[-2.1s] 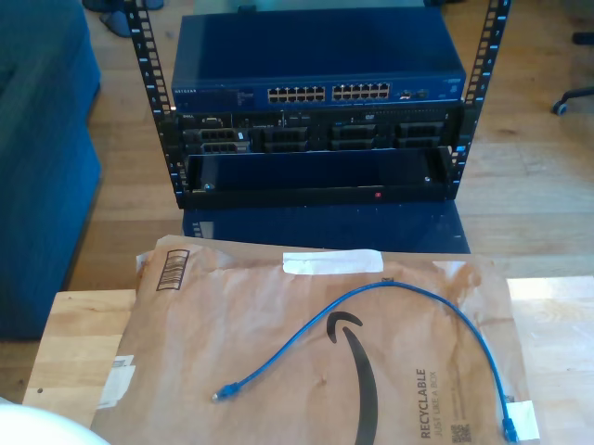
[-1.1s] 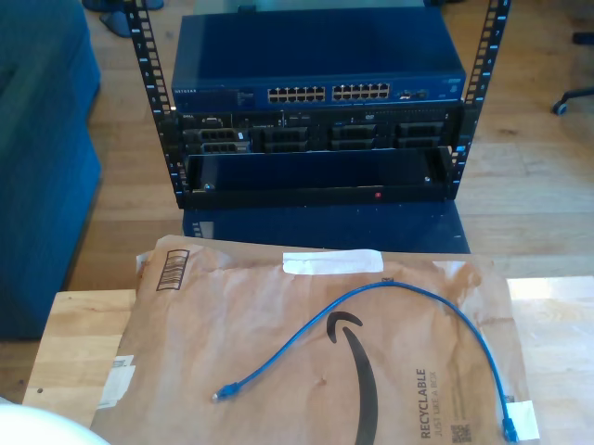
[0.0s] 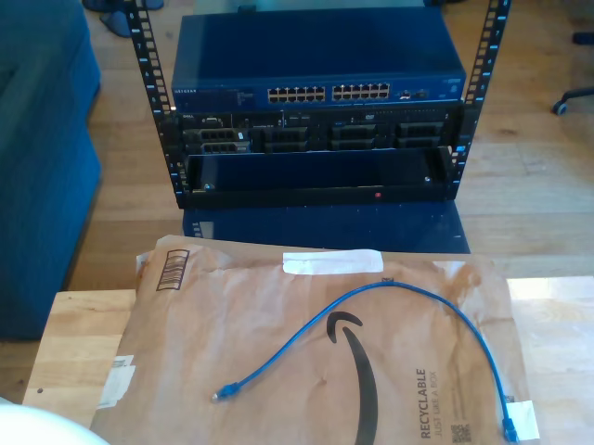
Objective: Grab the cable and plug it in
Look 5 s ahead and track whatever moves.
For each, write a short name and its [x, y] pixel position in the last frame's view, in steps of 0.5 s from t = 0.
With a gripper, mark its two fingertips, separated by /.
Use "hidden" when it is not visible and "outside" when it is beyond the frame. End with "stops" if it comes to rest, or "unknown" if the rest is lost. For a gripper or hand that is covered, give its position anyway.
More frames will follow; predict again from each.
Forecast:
blue ethernet cable: [382, 343] [382, 343] [382, 343] [382, 343] [382, 343] [382, 343] [382, 343] [385, 345] [403, 352] [404, 351] [386, 345]
robot's left gripper: outside outside outside outside [48, 443]/[66, 383] outside/[116, 401] [147, 437]/[159, 378] [154, 428]/[165, 371] [159, 404]/[167, 349] [210, 317]/[216, 267] [214, 283]/[228, 235]
robot's right gripper: outside outside outside outside [569, 323]/outside [320, 322]/[339, 377] [259, 354]/[279, 403] [256, 361]/[272, 399] [257, 365]/[258, 370] [293, 315]/[293, 320] [261, 287]/[261, 291]

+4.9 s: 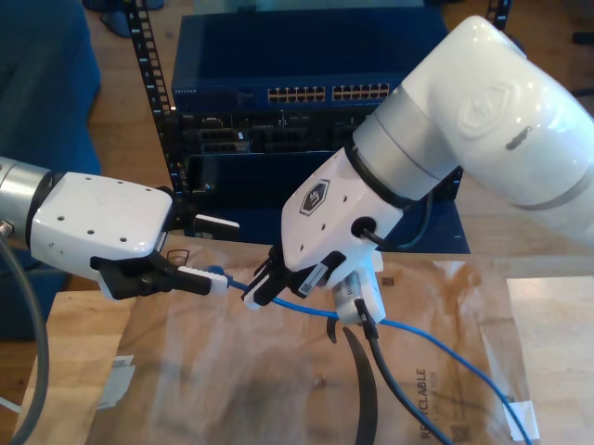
blue ethernet cable: [390, 345] [370, 344] [360, 344] [358, 344] [353, 345] [342, 337] [323, 337] [325, 324] [325, 321] [326, 321] [335, 318]
robot's left gripper: [217, 281]/[229, 236] [209, 284]/[224, 237] [208, 265]/[217, 234] [211, 260]/[217, 240] [216, 255]/[218, 248] [195, 253]/[198, 250] [185, 245]/[190, 245] [173, 221]/[179, 222] [174, 224]/[180, 224] stops
robot's right gripper: [255, 293]/[255, 298] [269, 272]/[268, 276] [271, 277]/[271, 281] [271, 276]/[271, 281] [269, 273]/[269, 282] [293, 163]/[303, 239] [235, 158]/[252, 247] [226, 192]/[245, 280] [203, 205]/[223, 282] [207, 201]/[218, 251] [201, 209]/[209, 251]

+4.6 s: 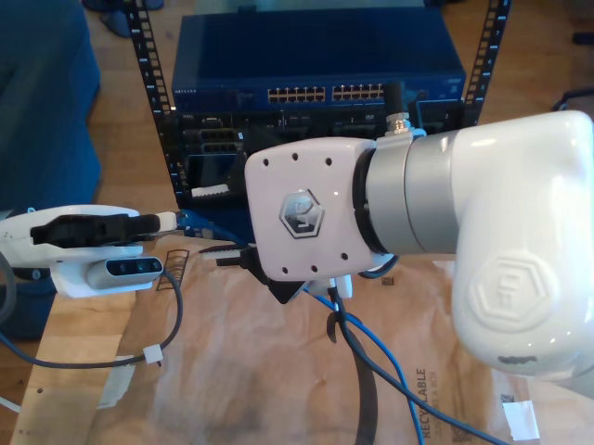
blue ethernet cable: [327, 321] [337, 317] [348, 313] [358, 310] [402, 292] [455, 282] [523, 293] [535, 287] [511, 284] [473, 286] [463, 294]
robot's left gripper: [172, 226]/[179, 226] [176, 227]/[182, 227] [176, 226]/[183, 227] [178, 227]/[184, 227] [134, 216]/[191, 220] [70, 287]/[107, 274] outside outside outside outside outside
robot's right gripper: [207, 200]/[217, 250] [201, 211]/[208, 248] [201, 216]/[206, 242] [201, 221]/[204, 237] [217, 200]/[219, 212] [368, 115]/[367, 125] [484, 127]/[483, 135] [492, 141]/[493, 148] [438, 139]/[440, 146] [374, 154]/[376, 161] [362, 152]/[364, 158]

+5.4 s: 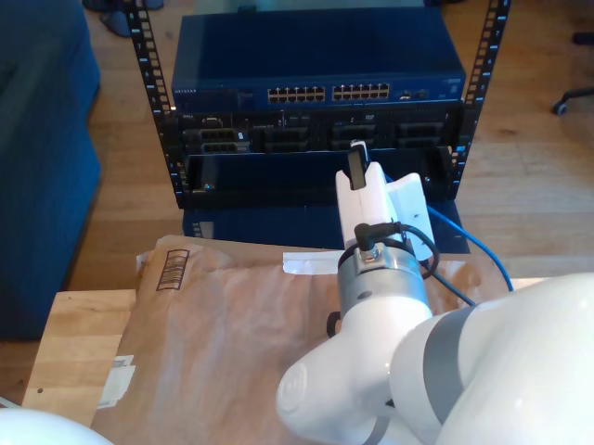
blue ethernet cable: [459, 291] [451, 290] [426, 297] [417, 280] [429, 291] [430, 293] [428, 283] [429, 271] [431, 257] [429, 252] [427, 248]
robot's right gripper: [357, 155]/[359, 161] [365, 143]/[367, 149] [334, 143]/[336, 149] [331, 105]/[333, 111] [351, 145]/[354, 151] [343, 138]/[345, 144] [370, 108]/[372, 114] [410, 120]/[410, 126] [396, 103]/[396, 108] [388, 115]/[387, 121] [392, 100]/[391, 105]

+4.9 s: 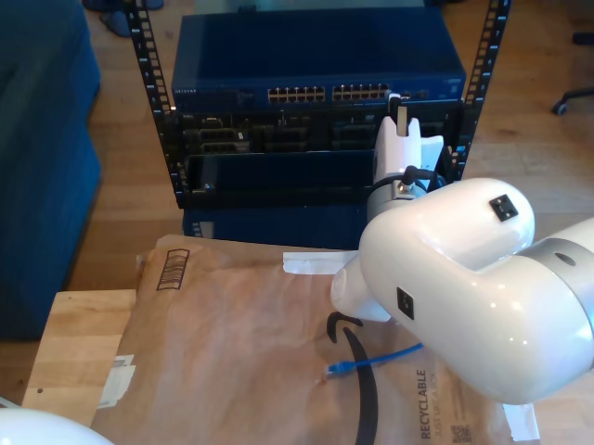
blue ethernet cable: [428, 248] [425, 246] [422, 244] [421, 243] [420, 241] [420, 239] [419, 239] [417, 241] [417, 242] [416, 246] [413, 248]
robot's right gripper: [393, 103]/[392, 108] [389, 100]/[388, 105] [386, 97]/[385, 102] [386, 98]/[385, 103] [390, 99]/[389, 104] [392, 98]/[391, 103] [389, 99]/[388, 104] [383, 96]/[383, 101] [383, 89]/[381, 101] [384, 124]/[383, 147] [497, 101]/[513, 155]

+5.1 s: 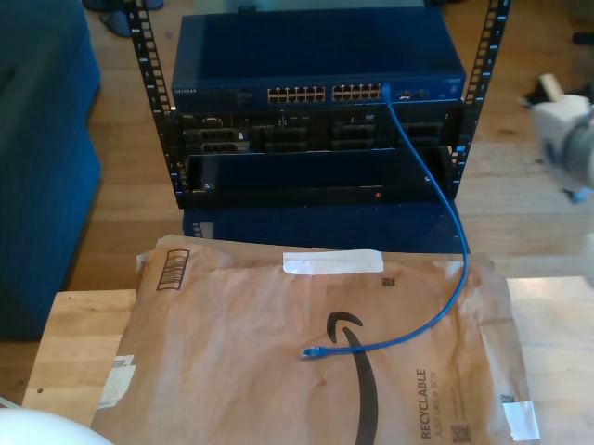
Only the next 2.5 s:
robot's right gripper: [539, 106]/[556, 161] outside outside outside outside outside

